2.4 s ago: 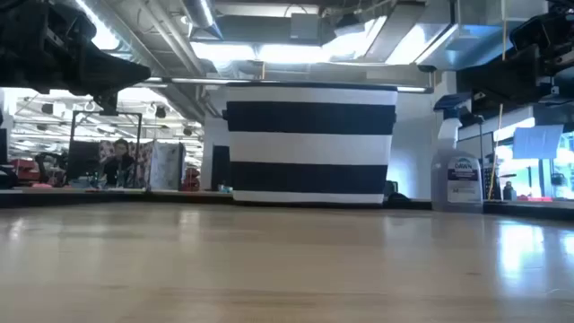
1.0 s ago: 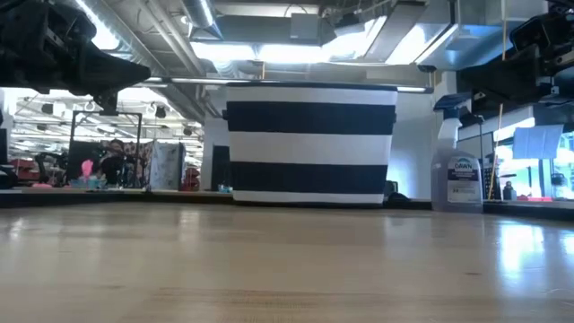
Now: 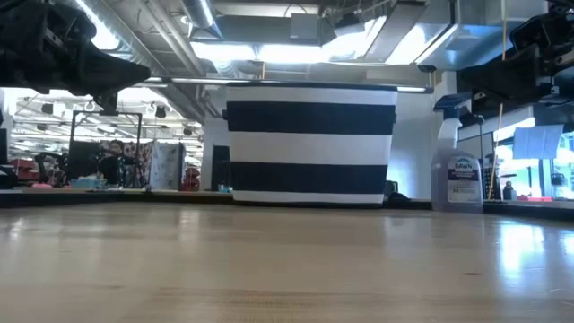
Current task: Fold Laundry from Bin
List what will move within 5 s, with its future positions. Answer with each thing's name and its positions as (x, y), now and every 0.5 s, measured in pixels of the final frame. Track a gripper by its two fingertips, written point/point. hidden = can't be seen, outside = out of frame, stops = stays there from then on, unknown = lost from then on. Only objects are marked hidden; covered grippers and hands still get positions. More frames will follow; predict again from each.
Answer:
black garment: hidden hidden hidden hidden hidden hidden hidden hidden hidden (325, 121) (337, 94)
robot's right gripper: (466, 74)/(466, 74) outside (448, 51)/(448, 51) (422, 35)/(422, 35) (356, 24)/(361, 24) (334, 58)/(347, 59) (328, 83)/(340, 82) (326, 110)/(341, 103) (327, 119)/(338, 112) (334, 97)/(334, 96) (348, 2)/(348, 2)

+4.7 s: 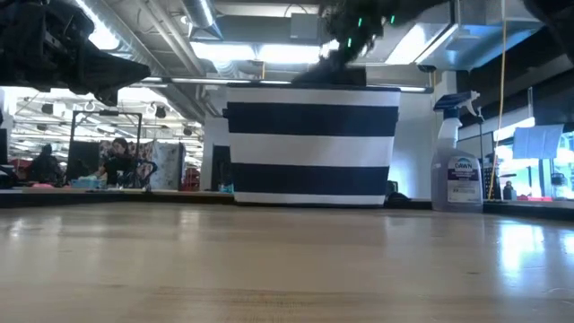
black garment: (325, 121) (345, 76) (345, 65) (341, 70) (330, 97) hidden hidden hidden hidden hidden hidden
robot's left gripper: (149, 72)/(148, 71) (149, 68)/(148, 67) (154, 55)/(154, 53) (154, 58)/(154, 52) stops
robot's right gripper: (336, 59)/(337, 59) outside outside outside (337, 31)/(341, 30) (340, 39)/(355, 38) (340, 72)/(353, 76) (335, 79)/(347, 86) (347, 88)/(361, 95) (341, 93)/(355, 102) (340, 98)/(352, 106)

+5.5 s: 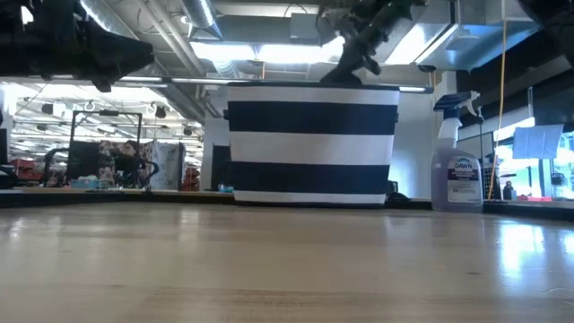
black garment: (334, 121) (328, 95) (324, 81) (323, 79) (323, 79) (323, 80) (317, 76) (307, 72) (293, 68) (278, 63) (274, 63)
robot's left gripper: (155, 57)/(153, 48) (153, 14)/(152, 4) outside (266, 20)/(277, 20) (296, 32)/(305, 32) (300, 31)/(300, 32) (292, 8)/(292, 8) outside outside outside outside
robot's right gripper: (335, 71)/(336, 72) (335, 14)/(336, 14) outside outside outside/(319, 0) (321, 6)/(321, 7) (331, 23)/(332, 23) (343, 16)/(349, 18) (345, 13)/(356, 16) outside (292, 19)/(296, 25)

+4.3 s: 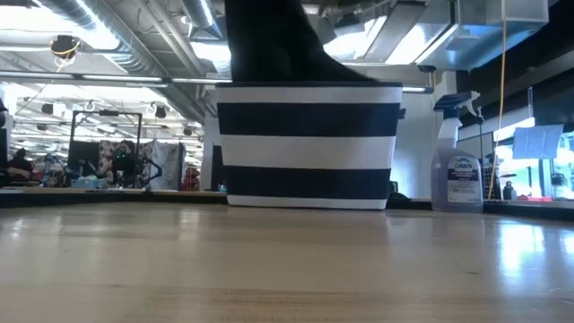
black garment: (280, 63) (275, 63) (271, 63) (276, 61) (289, 47) (294, 41) (265, 43) (274, 76) (280, 106) (287, 136) (283, 112)
robot's right gripper: outside (298, 1)/(301, 12) (292, 57)/(300, 56) (313, 50)/(314, 50) outside outside outside outside outside (453, 90)/(453, 90) outside

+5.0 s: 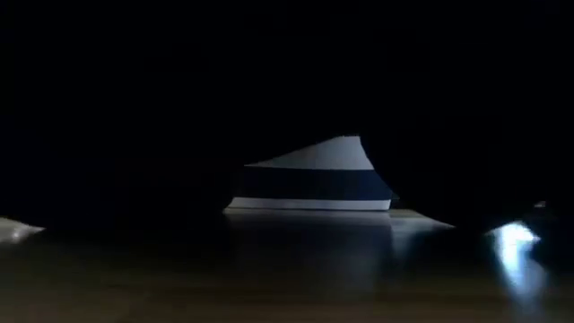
black garment: (283, 112) (285, 168) (287, 199) (287, 202) (287, 202) (287, 203) (287, 206) (287, 210) (294, 211) (310, 218) (318, 235)
robot's left gripper: outside outside outside (218, 14)/(221, 10) (236, 49)/(238, 51) (237, 61)/(238, 64) (236, 64)/(237, 67) (235, 66)/(236, 69) (234, 65)/(236, 69) (237, 61)/(239, 65) (238, 59)/(239, 63)
robot's right gripper: outside outside outside/(528, 67) outside/(503, 40) outside (334, 56)/(356, 51) (312, 72)/(328, 69) (319, 53)/(320, 53) outside outside outside

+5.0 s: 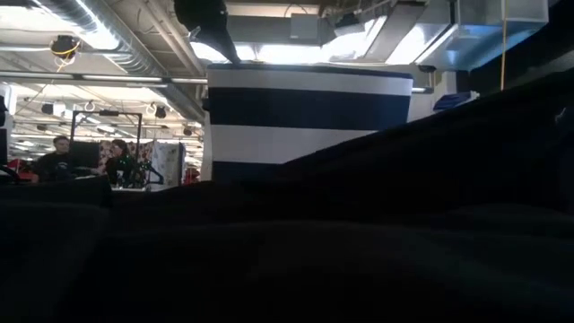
navy and white striped bin: (307, 138) (307, 138) (304, 139) (303, 140) (298, 136) (296, 138) (296, 145) (298, 146) (304, 147) stops
robot's left gripper: (238, 59)/(239, 63) (236, 66)/(237, 70) (223, 82)/(221, 85) (222, 88)/(222, 88) (229, 74)/(229, 74) (228, 86)/(228, 86) (231, 100)/(231, 100) (228, 91)/(229, 96) (224, 70)/(229, 81) outside outside
robot's right gripper: outside (370, 71)/(374, 63) (355, 81)/(354, 82) (357, 91)/(357, 91) (347, 93)/(347, 93) (336, 90)/(336, 90) (336, 105)/(336, 105) (337, 101)/(338, 100) (340, 80)/(352, 72) outside outside

